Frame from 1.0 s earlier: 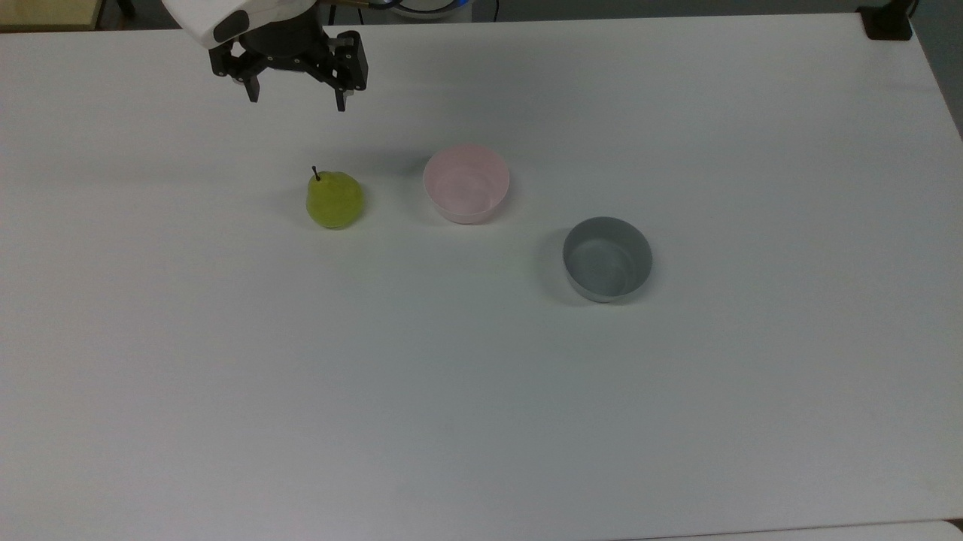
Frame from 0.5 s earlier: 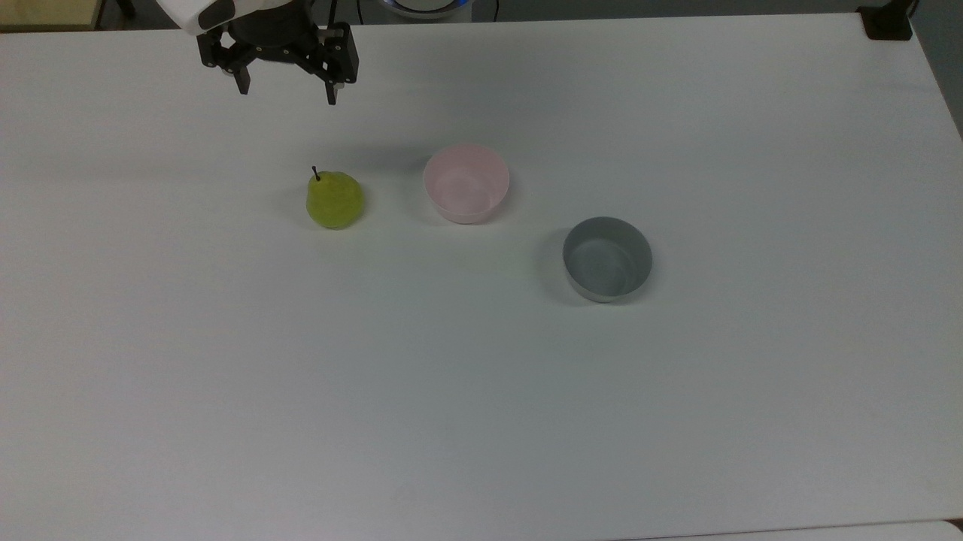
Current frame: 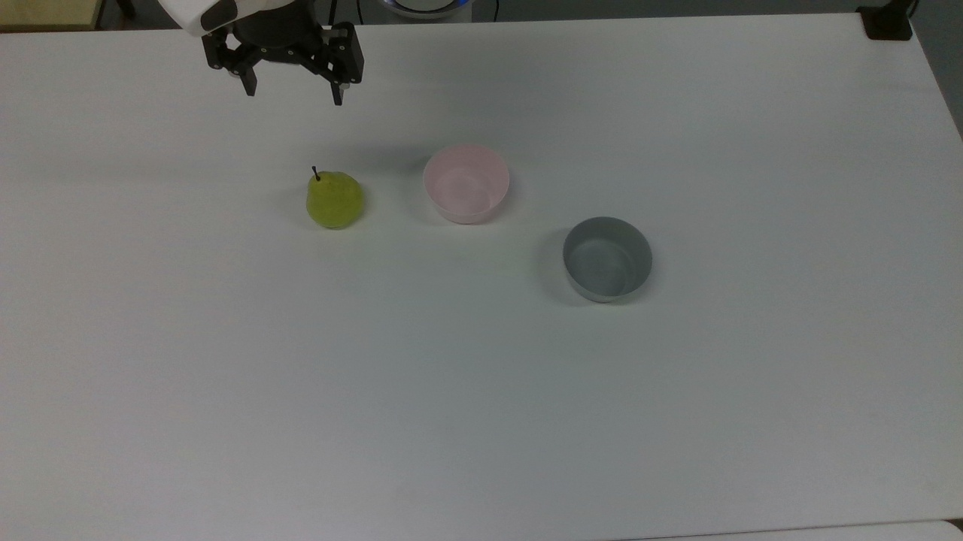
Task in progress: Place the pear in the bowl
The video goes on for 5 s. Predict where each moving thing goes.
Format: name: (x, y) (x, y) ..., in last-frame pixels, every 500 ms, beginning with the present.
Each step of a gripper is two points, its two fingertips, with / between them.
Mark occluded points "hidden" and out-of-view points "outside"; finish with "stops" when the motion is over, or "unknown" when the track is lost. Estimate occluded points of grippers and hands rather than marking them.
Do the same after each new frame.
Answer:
green pear: (336, 200) (336, 200) (336, 200) (336, 200) (337, 200) (324, 165) (336, 134) (425, 132) (471, 135) hidden hidden
gripper: (256, 89)/(335, 98) (268, 117)/(342, 117) (286, 159)/(354, 154) (307, 198)/(370, 190) (311, 203)/(363, 196) (296, 174)/(353, 168) (298, 132)/(359, 125) (410, 139)/(467, 126) (443, 144)/(498, 129) (440, 166)/(491, 152) (442, 177)/(490, 162)

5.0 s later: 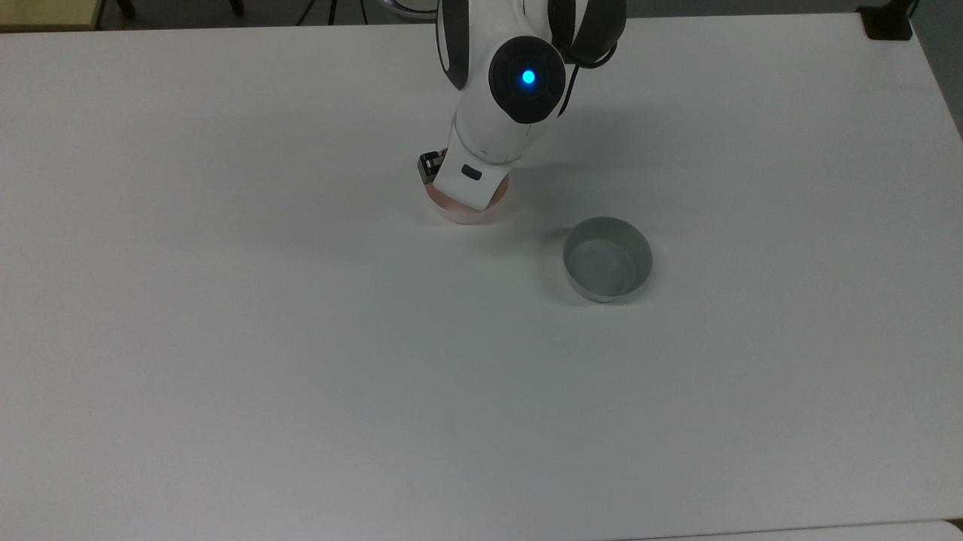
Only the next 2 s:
gripper: (442, 177)/(490, 162) (437, 178)/(496, 161) (431, 167)/(494, 150) (371, 110)/(446, 99) (287, 90)/(364, 96)

